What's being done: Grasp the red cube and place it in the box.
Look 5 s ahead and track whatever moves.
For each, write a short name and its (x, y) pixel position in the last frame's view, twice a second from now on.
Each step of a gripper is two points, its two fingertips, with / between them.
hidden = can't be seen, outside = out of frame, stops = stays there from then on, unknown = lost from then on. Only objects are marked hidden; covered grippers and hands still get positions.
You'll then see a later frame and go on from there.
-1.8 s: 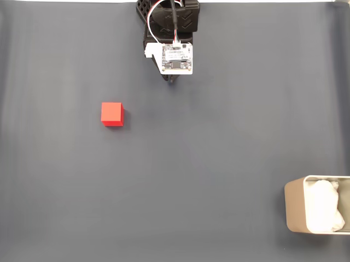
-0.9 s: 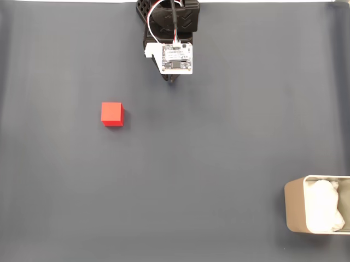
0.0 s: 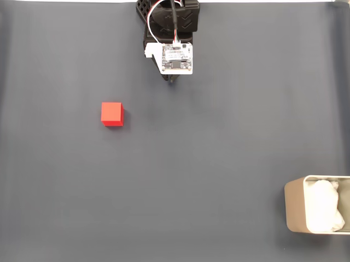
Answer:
black robot gripper: (167, 81)/(172, 82) (169, 97)/(174, 98) (170, 109)/(176, 110) (169, 107)/(176, 107) (146, 95)/(154, 98) (119, 83)/(126, 88) (104, 82)/(121, 92) (97, 89)/(130, 104) (90, 97)/(138, 116) (88, 97)/(138, 116) (97, 105)/(149, 120)

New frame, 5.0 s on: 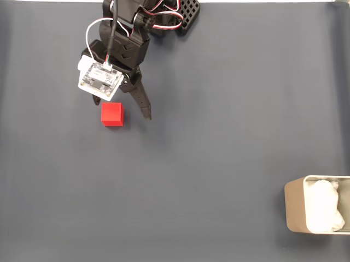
red cube: (112, 114) (112, 114) (113, 114) (117, 116) (117, 116) (119, 116) (122, 116) (138, 119) (203, 132) (264, 148) (310, 177)
black robot gripper: (97, 105)/(149, 120) (98, 107)/(151, 121) (101, 109)/(154, 122) (105, 112)/(158, 125) (105, 112)/(154, 125) (107, 112)/(148, 125) (111, 113)/(142, 123) (127, 117)/(151, 124) (189, 134)/(217, 131) (249, 155)/(278, 143) (295, 185)/(323, 168)

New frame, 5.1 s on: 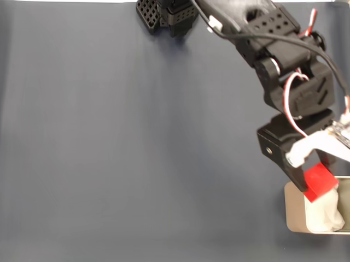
red cube: (319, 182) (340, 192) (347, 197) (335, 205) (317, 217) (318, 213) stops
black robot gripper: (304, 192)/(331, 174) (331, 201)/(345, 183) (338, 206)/(349, 188) (334, 208)/(349, 187) (331, 210)/(349, 183) (330, 211)/(349, 184) (331, 212)/(347, 192) (333, 211)/(343, 205) (279, 195)/(288, 192) (212, 175)/(220, 174) (178, 125)/(185, 125)

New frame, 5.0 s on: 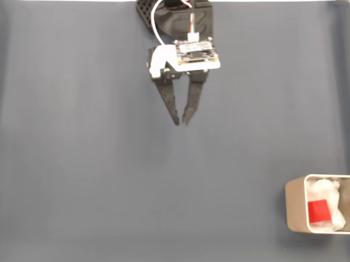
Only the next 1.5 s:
black robot gripper: (178, 125)/(185, 125) (169, 111)/(175, 111) (167, 91)/(172, 92) (165, 81)/(170, 82)

